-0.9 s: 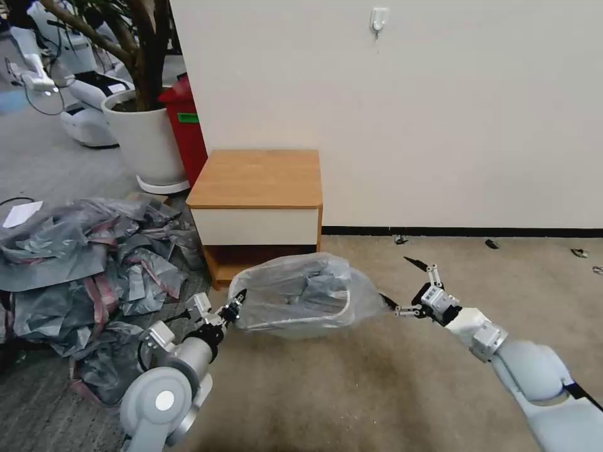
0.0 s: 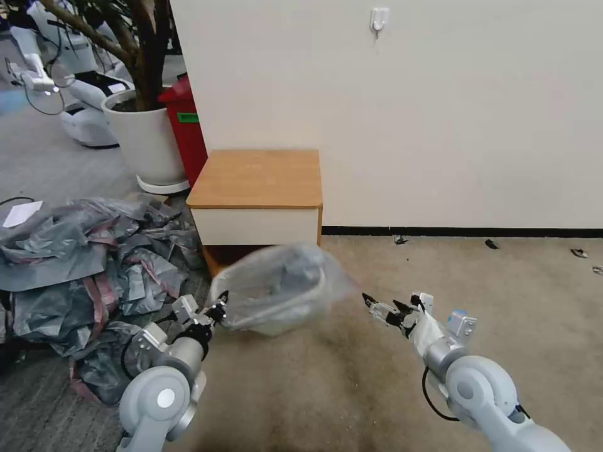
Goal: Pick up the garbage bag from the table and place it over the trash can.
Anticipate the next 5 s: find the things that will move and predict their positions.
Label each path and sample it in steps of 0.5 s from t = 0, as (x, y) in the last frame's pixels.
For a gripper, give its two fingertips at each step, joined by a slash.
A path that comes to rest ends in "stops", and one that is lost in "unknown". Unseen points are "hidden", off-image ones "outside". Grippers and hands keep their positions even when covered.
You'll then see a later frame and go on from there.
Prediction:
translucent gray garbage bag: (280, 286) (280, 292) (295, 311) (297, 326) (302, 331) (307, 334) (309, 337) (294, 334) (296, 338) (303, 344) (308, 348)
pale green trash can: (272, 291) (275, 296) (289, 315) (294, 328) (300, 333) (305, 336) (307, 338) (292, 336) (294, 341) (301, 349) (306, 355)
robot's left gripper: (226, 294)/(227, 293) (228, 301)/(229, 300) (243, 311)/(245, 311) (247, 313)/(249, 313) (249, 315)/(251, 314) (258, 317)/(260, 317) (259, 318)/(260, 318) (243, 319)/(245, 319) (249, 323)/(250, 322) (257, 335)/(259, 334) (247, 336)/(266, 331)
robot's right gripper: (393, 303)/(364, 295) (392, 283)/(362, 276) (364, 233)/(333, 253) (305, 296)/(300, 301) (299, 319)/(299, 319) (308, 328)/(308, 328) (312, 330)/(312, 330) (312, 325)/(312, 325) (361, 247)/(354, 250) (380, 262)/(351, 270) (379, 268)/(341, 280)

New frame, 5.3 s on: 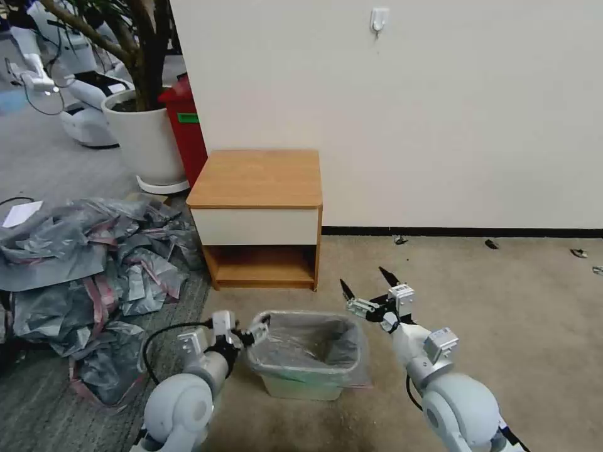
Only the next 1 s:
robot's left gripper: (238, 323)/(269, 316) (195, 295)/(236, 299) (190, 296)/(231, 299)
robot's right gripper: (381, 270)/(342, 281) (427, 301)/(385, 303) (426, 304)/(383, 307)

